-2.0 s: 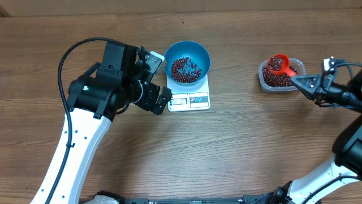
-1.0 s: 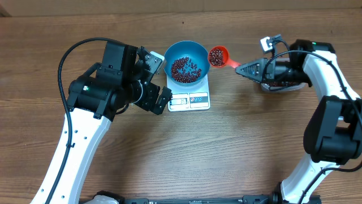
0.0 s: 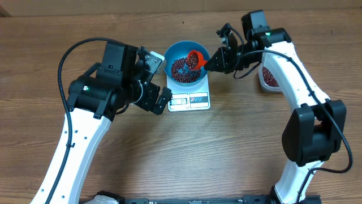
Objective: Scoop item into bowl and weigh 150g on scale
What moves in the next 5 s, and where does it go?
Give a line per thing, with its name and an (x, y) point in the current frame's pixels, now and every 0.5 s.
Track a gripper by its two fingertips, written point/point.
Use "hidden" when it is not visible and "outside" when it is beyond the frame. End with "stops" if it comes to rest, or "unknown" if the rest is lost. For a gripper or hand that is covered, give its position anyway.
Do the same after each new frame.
red measuring scoop: (196, 61) (197, 56) hidden hidden (224, 49) (284, 54) (296, 74) (295, 74) hidden (280, 79) (277, 77)
robot's right gripper: (207, 67)/(207, 67) (205, 63)/(205, 63) (204, 62)/(204, 62) (201, 62)/(201, 62) (233, 56)/(233, 56) (296, 65)/(296, 65) (301, 80)/(301, 80) (296, 83)/(297, 83) (283, 85)/(283, 85) (279, 87)/(279, 87) (281, 85)/(281, 85)

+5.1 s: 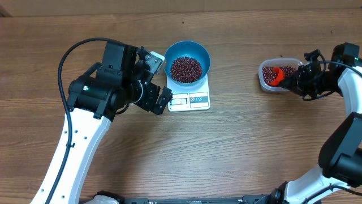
red measuring scoop: (277, 77) (276, 78) (285, 75) (285, 72) (282, 70) (253, 63) (219, 56) (199, 56) hidden hidden hidden
robot's right gripper: (281, 84)/(281, 84) (280, 86)/(280, 86) (294, 85)/(294, 85) (292, 83)/(292, 83) (290, 83)/(290, 83) (264, 77)/(264, 77) (232, 68)/(232, 68) (210, 67)/(210, 67) (198, 63)/(198, 63) stops

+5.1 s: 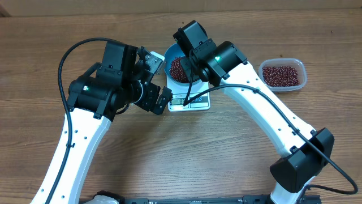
red measuring scoop: hidden (231, 33) (272, 44) (289, 64) (283, 74) (278, 74) (276, 75) (275, 77) (279, 73) (284, 69) (289, 64)
robot's right gripper: (198, 61)/(198, 61) (224, 52)/(224, 52) (291, 58)/(291, 58) (294, 74)/(294, 74) (287, 80)/(287, 80) (280, 82)/(280, 82) (277, 85)/(277, 85) (273, 86)/(273, 86) (286, 83)/(286, 83) (300, 83)/(300, 83) (296, 77)/(296, 77)

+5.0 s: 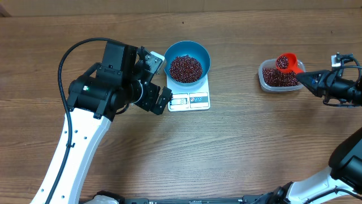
red measuring scoop: (289, 64) (252, 60) (221, 59) (199, 61) (194, 52) (193, 43) hidden hidden (255, 38) (292, 55) (284, 74)
robot's right gripper: (296, 77)/(296, 77) (260, 72)/(260, 72) (227, 65)/(227, 65) (206, 69)/(206, 69) (199, 62)/(199, 62) (199, 59)/(199, 59) (199, 59)/(199, 59) (203, 61)/(203, 60) (266, 50)/(266, 50) (297, 65)/(297, 65) (288, 78)/(288, 78)

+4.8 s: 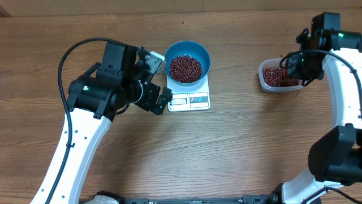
red measuring scoop: (286, 72) (281, 76) (278, 76) (274, 77) (281, 76) (289, 74) (283, 69) (249, 66) (219, 54) (201, 50) hidden
robot's right gripper: (290, 75)/(290, 75) (284, 83)/(284, 83) (279, 85)/(279, 85) (273, 86)/(273, 86) (281, 85)/(281, 85) (297, 83)/(297, 83) (291, 79)/(291, 79) (258, 74)/(258, 74) (229, 61)/(229, 61) (207, 63)/(207, 63) (203, 55)/(203, 55)

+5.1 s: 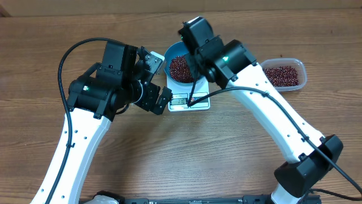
red measuring scoop: hidden hidden hidden (303, 41) hidden (290, 73) (284, 75) (277, 77) (285, 74) (293, 71) (292, 69)
robot's right gripper: (203, 55)/(203, 55) (204, 55)/(204, 55) (249, 51)/(249, 51) (307, 62)/(307, 62) (300, 76)/(300, 76) (293, 80)/(293, 80) (284, 84)/(284, 84) (274, 86)/(275, 86) (285, 83)/(285, 83) (299, 81)/(299, 81) (298, 79)/(298, 79)

